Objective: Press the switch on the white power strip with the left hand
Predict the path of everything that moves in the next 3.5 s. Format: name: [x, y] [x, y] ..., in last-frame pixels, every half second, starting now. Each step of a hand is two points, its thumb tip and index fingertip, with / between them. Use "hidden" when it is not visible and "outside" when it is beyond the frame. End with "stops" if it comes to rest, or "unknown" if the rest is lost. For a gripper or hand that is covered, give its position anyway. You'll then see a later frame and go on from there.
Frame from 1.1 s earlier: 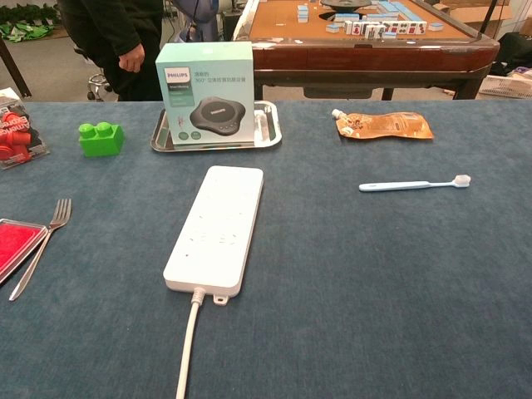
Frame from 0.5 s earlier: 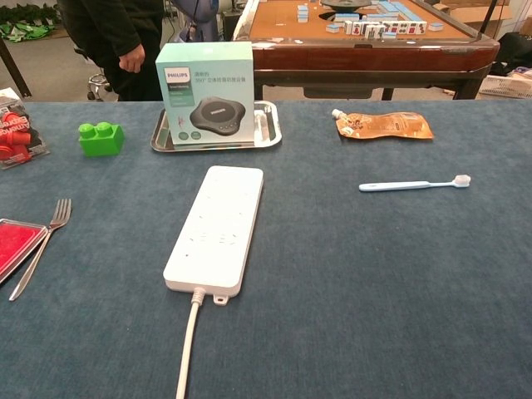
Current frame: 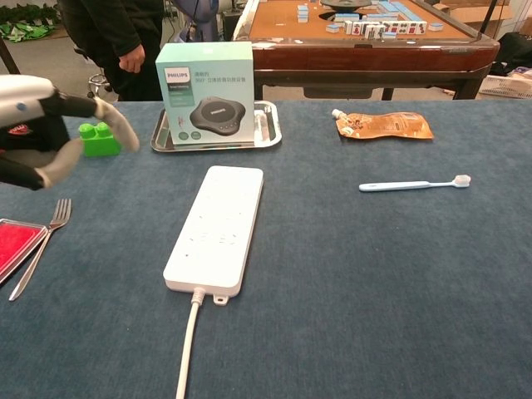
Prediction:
white and black robot hand: [79, 143]/[135, 148] [170, 192]/[223, 208] [192, 224]/[240, 238] [184, 238]/[228, 251] [171, 242]/[212, 255] [166, 246]/[209, 259] [171, 247]/[212, 259] [129, 175]/[179, 172]

